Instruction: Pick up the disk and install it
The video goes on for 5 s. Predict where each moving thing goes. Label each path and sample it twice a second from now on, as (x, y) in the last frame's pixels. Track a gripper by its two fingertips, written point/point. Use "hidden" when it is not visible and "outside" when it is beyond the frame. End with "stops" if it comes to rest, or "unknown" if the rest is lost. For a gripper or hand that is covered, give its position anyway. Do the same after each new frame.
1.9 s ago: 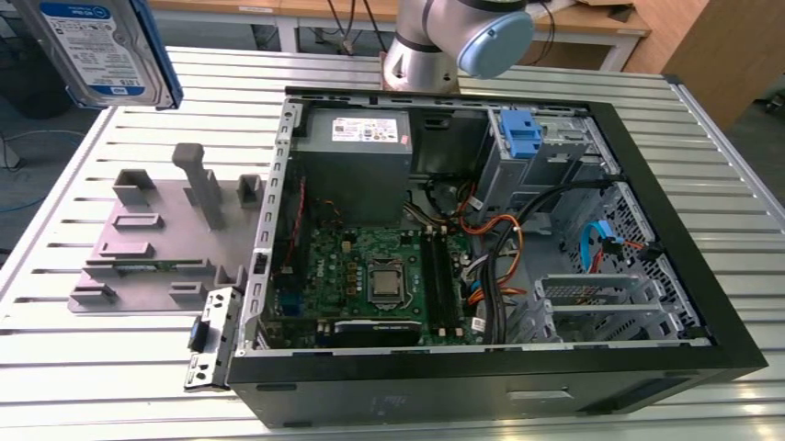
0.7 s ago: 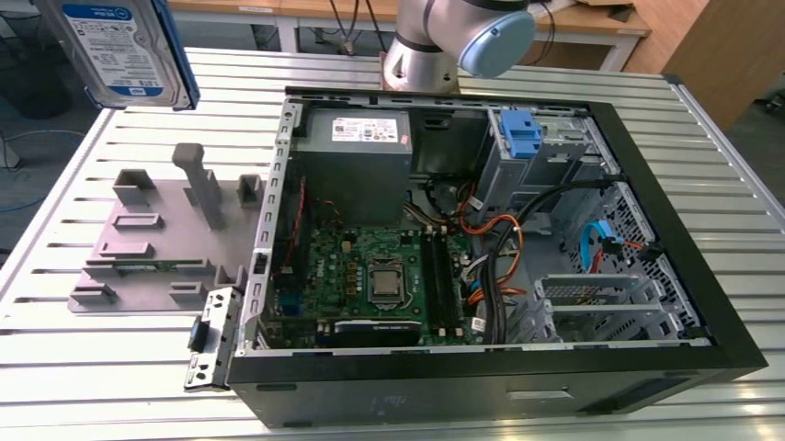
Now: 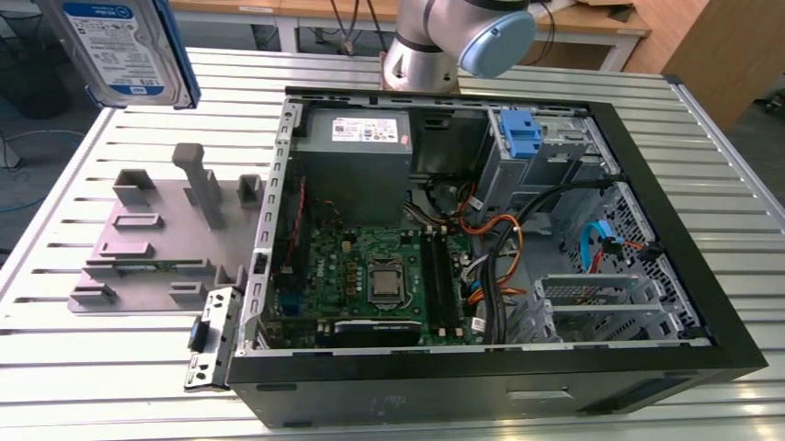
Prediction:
hard disk in blue caddy: (118, 42) (115, 36) (115, 33) (117, 33) (119, 33) (125, 33) (131, 34) (137, 34) (144, 35) (151, 36) (160, 36)

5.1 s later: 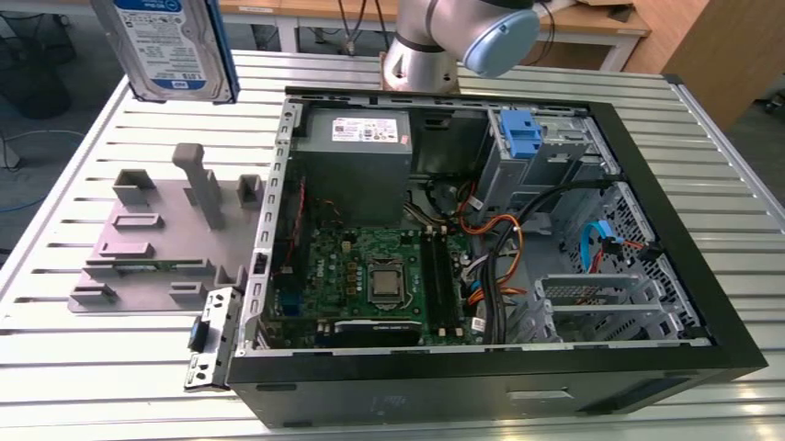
hard disk in blue caddy: (162, 36) (174, 36) (186, 37) (198, 38) (210, 38) (223, 39) (237, 39) (249, 40) (261, 41) (271, 41) (281, 42)

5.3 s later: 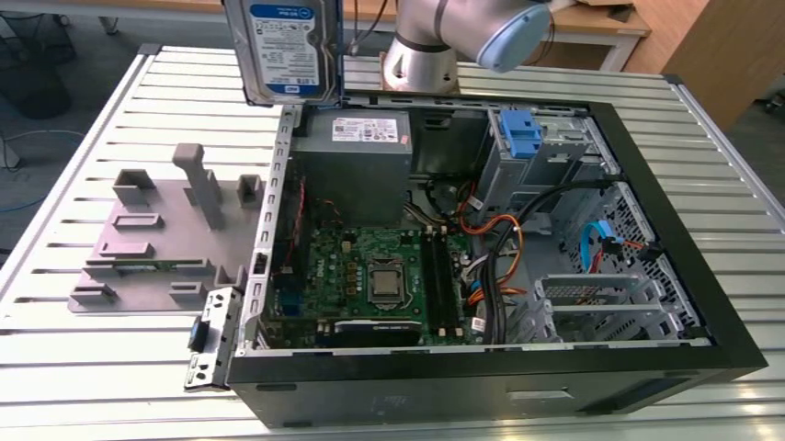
hard disk in blue caddy: (286, 42) (294, 43) (298, 43) (299, 43) (302, 43) (315, 44) (331, 45) (350, 47) (367, 47) (384, 48) (401, 48)
black robot gripper: outside outside outside outside outside outside outside (351, 4)/(352, 0) (370, 5)/(370, 0) (388, 6)/(388, 1) (407, 6)/(406, 1)

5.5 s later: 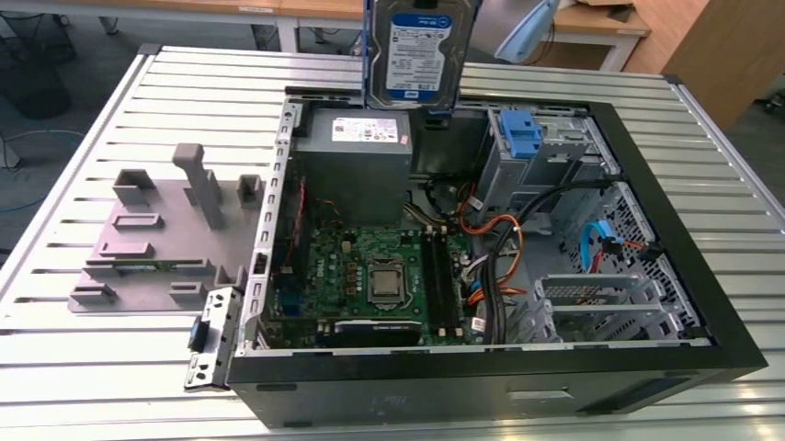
hard disk in blue caddy: (418, 49) (426, 50) (435, 51) (439, 54) (441, 59) (442, 65) (443, 73) (445, 79) (446, 84) stops
black robot gripper: (426, 7)/(424, 1) (434, 8)/(433, 2) (443, 9)/(442, 2) (449, 13)/(447, 5) (451, 18)/(449, 9) (453, 24)/(450, 14) (454, 31)/(452, 21) (456, 37)/(454, 26) (458, 42)/(456, 31) stops

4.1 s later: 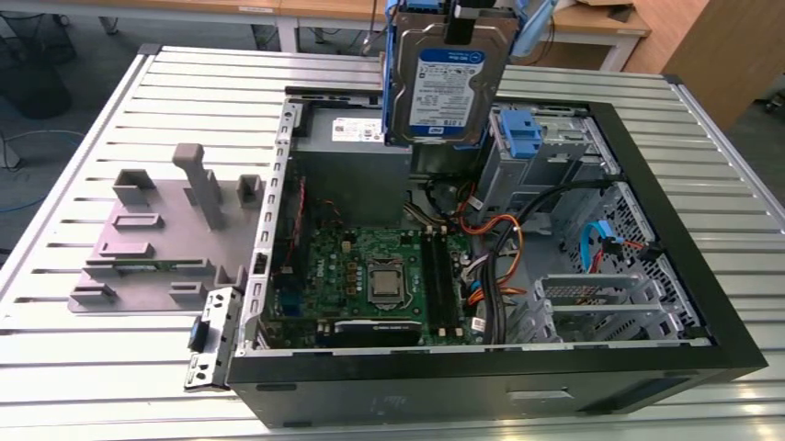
hard disk in blue caddy: (446, 85) (446, 86) (447, 87) (448, 88) (449, 94) (451, 101) (453, 110) (455, 119) (457, 126) (459, 132) (460, 137)
black robot gripper: (459, 43)/(456, 32) (459, 44)/(456, 33) (459, 45)/(457, 34) (460, 47)/(457, 36) (462, 53)/(459, 42) (463, 60)/(461, 49) (465, 69)/(462, 58) (468, 78)/(465, 66) (469, 86)/(467, 73) (471, 92)/(469, 80) (472, 97)/(470, 85)

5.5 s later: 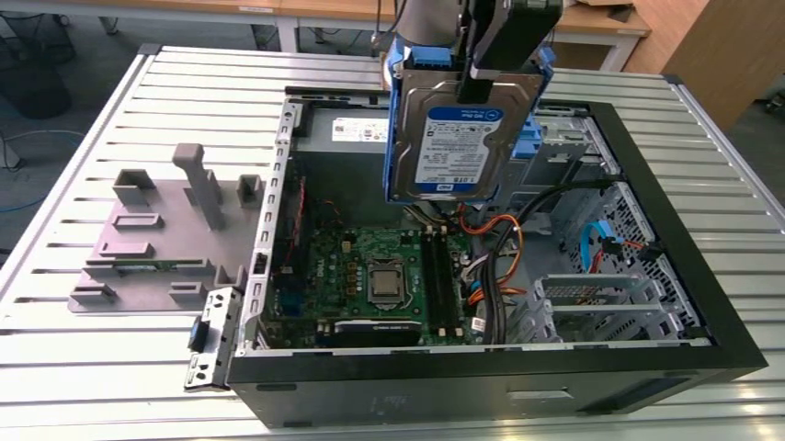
hard disk in blue caddy: (461, 141) (463, 150) (465, 158) (466, 166) (468, 174) (470, 182) (471, 192) (474, 205) (481, 211) (492, 214) (503, 217)
black robot gripper: (473, 102)/(471, 89) (476, 112)/(474, 100) (478, 120)/(476, 107) (480, 129)/(478, 116) (482, 138)/(480, 125) (485, 148)/(482, 134) (488, 160)/(484, 146) (491, 173)/(487, 158) (499, 180)/(495, 165) (512, 184)/(507, 168) (524, 188)/(519, 172)

